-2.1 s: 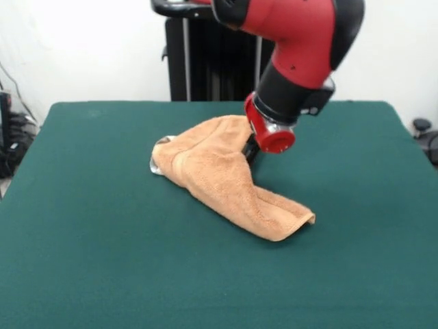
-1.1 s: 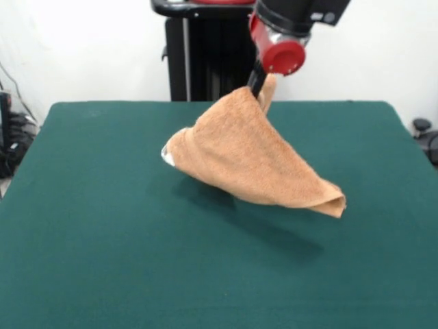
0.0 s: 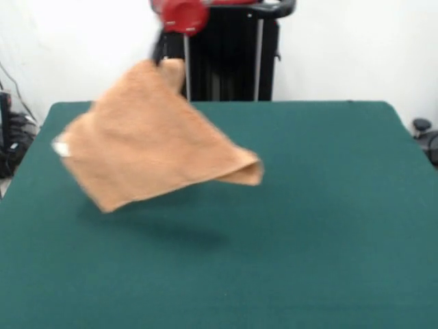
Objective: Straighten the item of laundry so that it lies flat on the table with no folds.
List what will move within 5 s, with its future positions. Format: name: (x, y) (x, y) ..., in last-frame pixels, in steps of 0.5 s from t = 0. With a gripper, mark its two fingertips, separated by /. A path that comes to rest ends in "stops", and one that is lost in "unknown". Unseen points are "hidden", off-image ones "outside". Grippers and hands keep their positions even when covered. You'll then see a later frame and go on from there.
orange towel: (148, 139) (107, 131) (145, 148) (195, 161) (203, 167) (195, 170) (183, 173) (175, 176) (156, 179) (139, 178) (135, 178)
gripper: (152, 73)/(151, 73) (97, 65)/(97, 65) (177, 100)/(176, 100) (238, 131)/(238, 131) (245, 158)/(245, 157) (223, 179)/(223, 179) (212, 184)/(209, 180) (206, 191)/(195, 176) (189, 180)/(181, 166) (153, 142)/(149, 127) (153, 141)/(148, 127)

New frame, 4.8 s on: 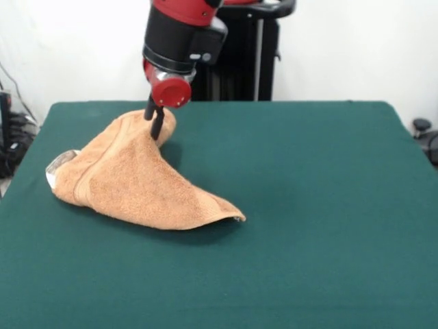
gripper: (151, 138)/(148, 123) (163, 149)/(157, 135) (173, 155)/(166, 141) (181, 160)/(172, 146) (190, 169)/(181, 155) (199, 177)/(189, 162) (210, 188)/(199, 174) (207, 189)/(196, 175) (207, 189)/(195, 175) (205, 189)/(194, 175) (201, 189)/(189, 177)

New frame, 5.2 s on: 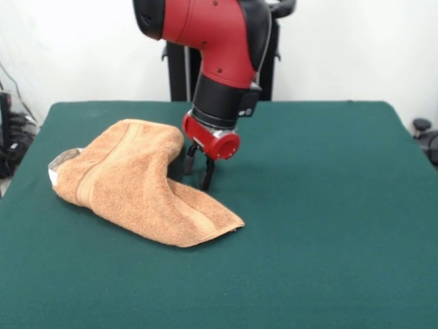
orange towel: (137, 184) (137, 184) (137, 183) (130, 179) (114, 170) (107, 165) (107, 166) stops
gripper: (200, 189)/(189, 177) (199, 188)/(187, 177) (192, 187)/(179, 175) (172, 182)/(161, 170) (132, 160)/(124, 149) (114, 145)/(106, 133) (118, 148)/(110, 136) (117, 148)/(107, 136) (112, 149)/(100, 137) (111, 150)/(98, 138) (110, 150)/(96, 139)

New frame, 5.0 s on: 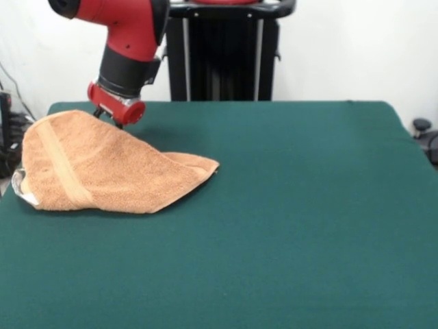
orange towel: (103, 167) (101, 168) (100, 169) (100, 169) (98, 170) (96, 174) (96, 175) stops
gripper: (109, 150)/(95, 140) (108, 151)/(92, 142) (104, 151)/(90, 146) (105, 152)/(89, 146) (105, 153)/(90, 144) (105, 153)/(88, 146) (105, 153)/(88, 147) (105, 154)/(85, 149) (105, 154)/(84, 150) (105, 154)/(84, 150) (107, 152)/(87, 147)

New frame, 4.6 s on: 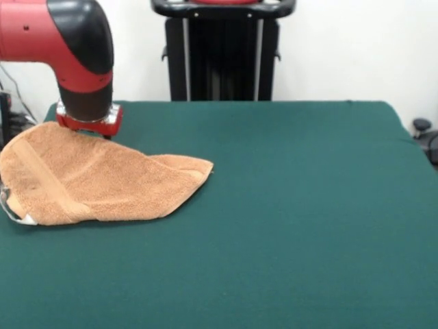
gripper: (105, 154)/(84, 150) (107, 152)/(88, 147) (108, 152)/(92, 142) (115, 150)/(103, 137) (126, 151)/(118, 138) (153, 160)/(145, 147) (171, 166)/(164, 154) (173, 165)/(167, 152) (174, 154)/(169, 142) (180, 145)/(174, 133) (179, 168)/(172, 154)

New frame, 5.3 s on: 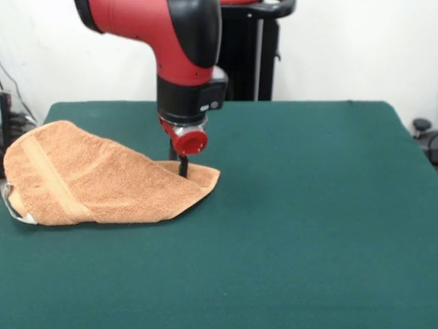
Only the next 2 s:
gripper: (179, 178)/(173, 164) (180, 185)/(173, 171) (179, 185)/(172, 171) (176, 184)/(176, 184) (177, 183)/(176, 183)

